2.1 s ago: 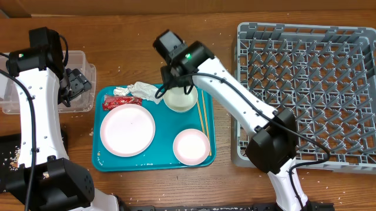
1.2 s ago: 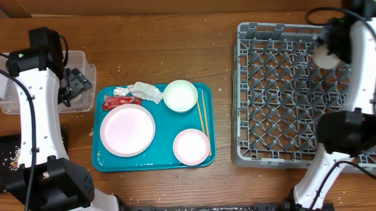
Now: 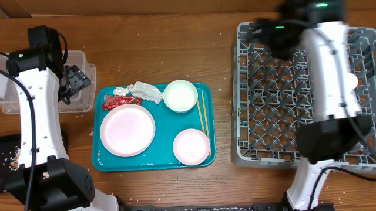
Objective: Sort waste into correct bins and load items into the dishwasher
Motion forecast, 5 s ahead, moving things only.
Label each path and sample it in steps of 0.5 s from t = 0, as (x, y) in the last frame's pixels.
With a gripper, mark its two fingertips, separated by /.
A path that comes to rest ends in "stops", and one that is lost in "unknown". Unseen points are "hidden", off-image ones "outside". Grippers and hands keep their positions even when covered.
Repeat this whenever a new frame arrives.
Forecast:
white bowl: (180, 96) (180, 96) (180, 96) (184, 93) (191, 89) (261, 44) (287, 35) (278, 48) (287, 52) (292, 66) (292, 66)
robot's left gripper: (51, 107)/(79, 88) (33, 127)/(58, 103) (32, 128)/(57, 104) (35, 127)/(60, 102) (36, 127)/(60, 102) (37, 126)/(61, 102) (38, 125)/(61, 101) (39, 125)/(62, 100) (39, 125)/(62, 100) (40, 124)/(63, 99) (44, 124)/(67, 99)
robot's right gripper: (238, 43)/(262, 53) (158, 89)/(185, 84) (156, 109)/(172, 104) (166, 110)/(173, 108) (173, 91)/(173, 91) (258, 29)/(258, 29) (291, 26)/(291, 26) (286, 37)/(286, 37) (300, 42)/(300, 45) (338, 21)/(348, 44) (215, 39)/(241, 47)

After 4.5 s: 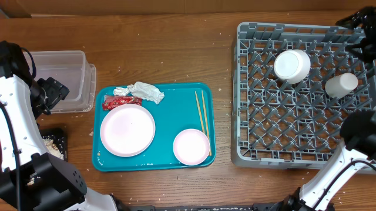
pink bowl: (192, 147) (192, 147) (192, 147) (192, 147) (192, 147) (192, 147) (192, 144) (197, 127) (277, 72) (282, 83) (286, 91)
robot's right gripper: (338, 22)/(348, 45) (223, 34)/(248, 44) (169, 90)/(202, 89) (184, 115)/(218, 115) (167, 135)/(186, 132) (170, 150)/(187, 146) (175, 154)/(177, 154) (179, 127)/(179, 127) (262, 61)/(262, 61) (274, 76)/(274, 76) (290, 77)/(290, 77)

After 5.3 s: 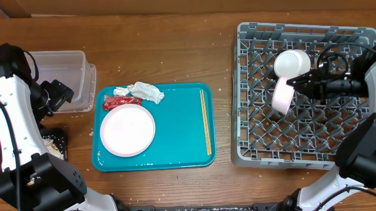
pink bowl: (283, 96) (286, 99) (293, 107) (296, 117) (297, 121) stops
robot's right gripper: (287, 83)/(287, 83) (285, 88)/(285, 88) (306, 99)/(306, 103) (333, 81)/(343, 97) (255, 78)/(276, 86) (195, 102)/(216, 102) (185, 120)/(204, 117) (184, 116)/(203, 114) (185, 117)/(204, 114) (184, 115)/(203, 112) (185, 114)/(205, 110)

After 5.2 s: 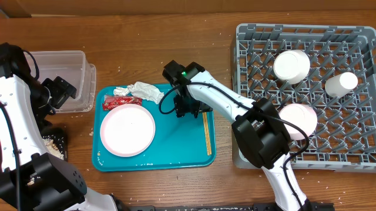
wooden chopstick: (204, 123) (203, 123) (196, 124) (198, 124) (236, 79) (240, 80) (244, 80) (248, 81) stops
robot's right gripper: (185, 114)/(204, 110) (185, 114)/(204, 110) (191, 115)/(197, 114) (197, 112)/(197, 112) (241, 61)/(241, 61) (258, 53)/(259, 53) (247, 64)/(258, 65) (217, 68)/(232, 70) (188, 102)/(209, 100) (190, 109)/(210, 106) (189, 110)/(208, 108)

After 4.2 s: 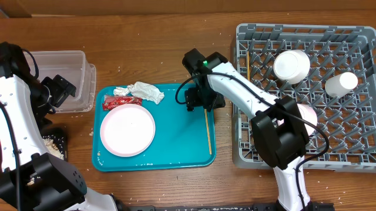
wooden chopstick: (207, 123) (206, 124) (204, 125) (203, 127) (236, 86) (249, 78) (244, 83) (240, 86) stops
robot's left gripper: (53, 122)/(74, 96) (53, 121)/(74, 96) (53, 121)/(74, 95) (53, 121)/(74, 95) (53, 122)/(74, 96) (52, 120)/(73, 94) (52, 119)/(73, 94) (51, 118)/(72, 92) (71, 115)/(89, 89) (111, 85)/(137, 73) (130, 80)/(158, 79)
robot's right gripper: (192, 110)/(212, 107) (188, 106)/(208, 104) (190, 111)/(207, 109) (202, 116)/(203, 116) (226, 60)/(226, 60) (258, 56)/(261, 56) (240, 61)/(253, 64) (176, 69)/(201, 69) (165, 75)/(192, 73) (228, 23)/(254, 33) (280, 12)/(303, 29)

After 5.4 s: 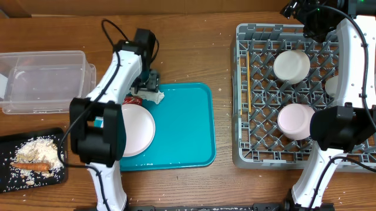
large crumpled white napkin: (147, 94) (145, 87) (141, 72) (85, 55) (51, 72) (51, 88) stops
robot's left gripper: (131, 89)/(150, 90) (140, 90)/(141, 90) (138, 63)/(138, 63) (71, 46)/(71, 46) (24, 80)/(48, 59) (91, 81)/(112, 70) (107, 94)/(129, 85) (110, 104)/(128, 93) (115, 112)/(131, 99) (115, 115)/(130, 103) (116, 103)/(129, 92)

